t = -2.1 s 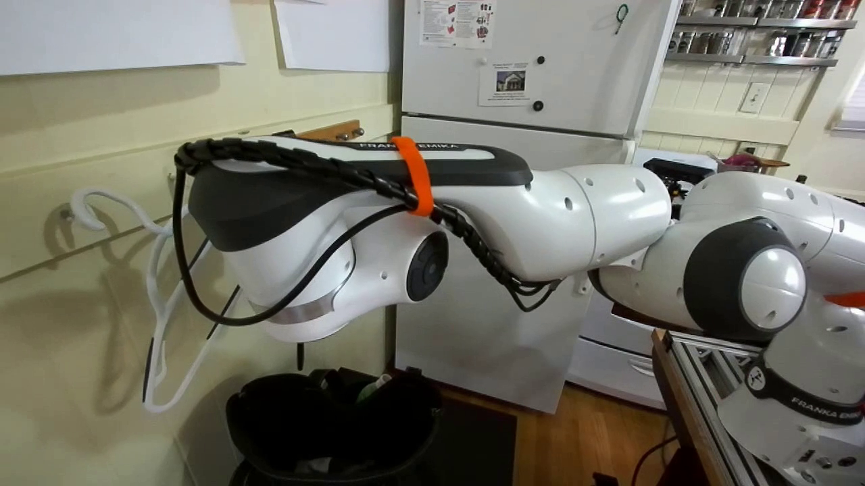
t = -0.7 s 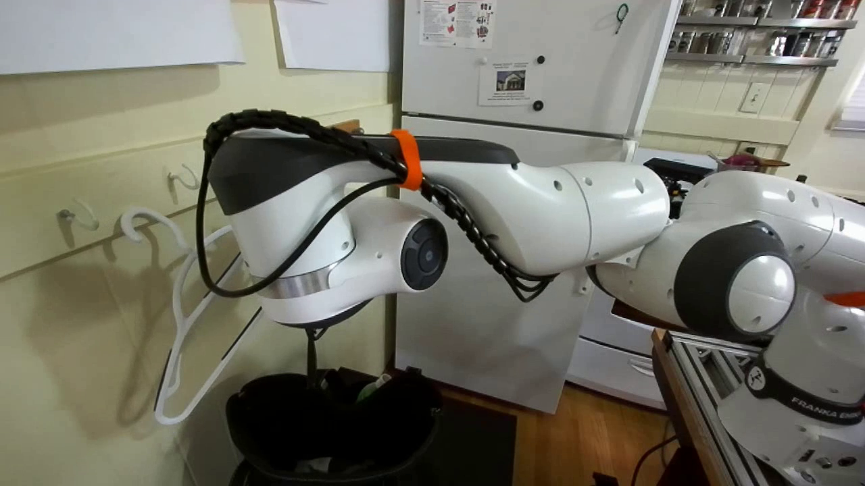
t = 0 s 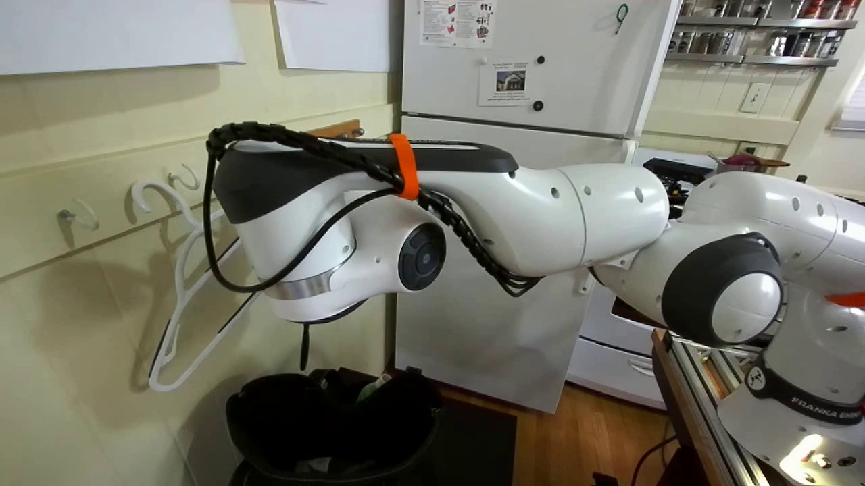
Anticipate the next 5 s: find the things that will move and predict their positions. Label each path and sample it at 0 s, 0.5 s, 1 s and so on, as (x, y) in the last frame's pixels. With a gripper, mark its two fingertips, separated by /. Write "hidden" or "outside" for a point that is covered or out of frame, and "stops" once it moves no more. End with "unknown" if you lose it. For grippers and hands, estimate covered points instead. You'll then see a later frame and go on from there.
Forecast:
white plastic clothes hanger: (227, 252) (214, 259) (203, 262) (209, 248) (220, 228) (202, 243) (201, 246) (214, 240) (232, 234) (272, 217) (314, 210)
gripper: (301, 188)/(300, 177) (293, 190)/(291, 178) (279, 193)/(277, 181) (305, 161)/(303, 149) (306, 154)/(305, 142) (297, 159)/(296, 146) (288, 177)/(286, 163) (301, 162)/(298, 149) (311, 157)/(308, 144) (343, 141)/(340, 128) (379, 138)/(376, 125)

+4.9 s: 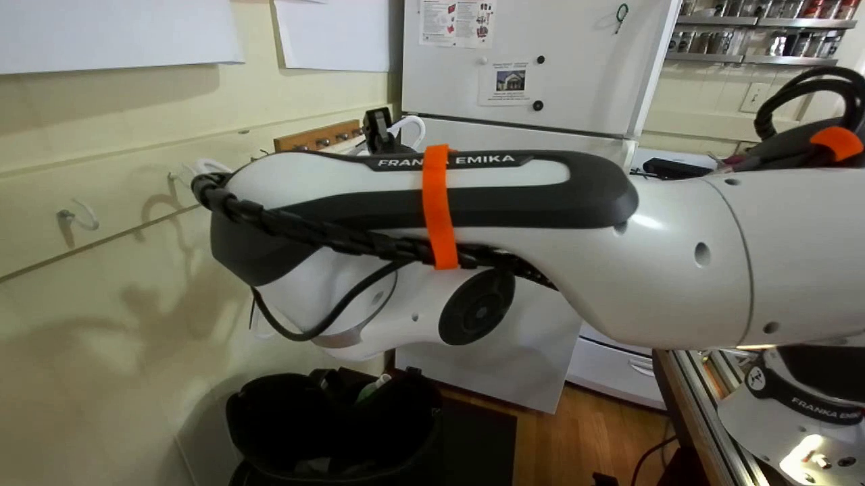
white plastic clothes hanger: (308, 212) (351, 195) (377, 186) (376, 184) (357, 175) (334, 178) (317, 179) (304, 177) (291, 175) (285, 179) (281, 193)
gripper: (372, 140)/(369, 127) (426, 127)/(427, 114) (462, 133)/(464, 120) (454, 129)/(456, 117) (421, 115)/(422, 103) (396, 116)/(396, 104) (372, 110)/(371, 97) (349, 114)/(345, 102) (332, 107)/(327, 95) (323, 109)/(316, 97) (320, 122)/(312, 111)

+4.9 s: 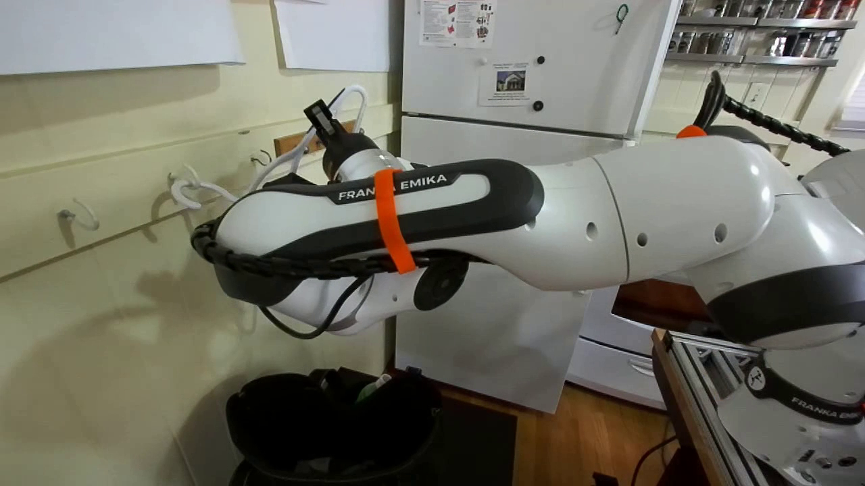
white plastic clothes hanger: (281, 192) (278, 198) (276, 223) (278, 233) (271, 254) (265, 260) (251, 270) (241, 273) (146, 293) (221, 275) (209, 284)
gripper: (320, 119)/(312, 109) (322, 125)/(314, 114) (334, 159)/(327, 150) (345, 176)/(339, 166) (364, 190)/(348, 165) (385, 195)/(366, 150) (375, 211)/(370, 161) (348, 223)/(355, 172) (332, 247)/(342, 197) (356, 249)/(364, 202) (410, 264)/(413, 221)

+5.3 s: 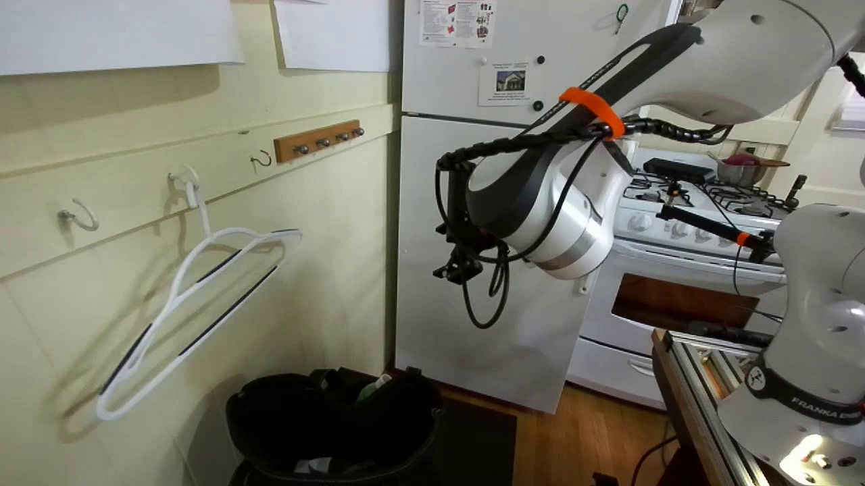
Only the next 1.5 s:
white plastic clothes hanger: (197, 292) (163, 299) (175, 292) (185, 286)
gripper: (436, 274)/(438, 233) (435, 258)/(437, 217) stops

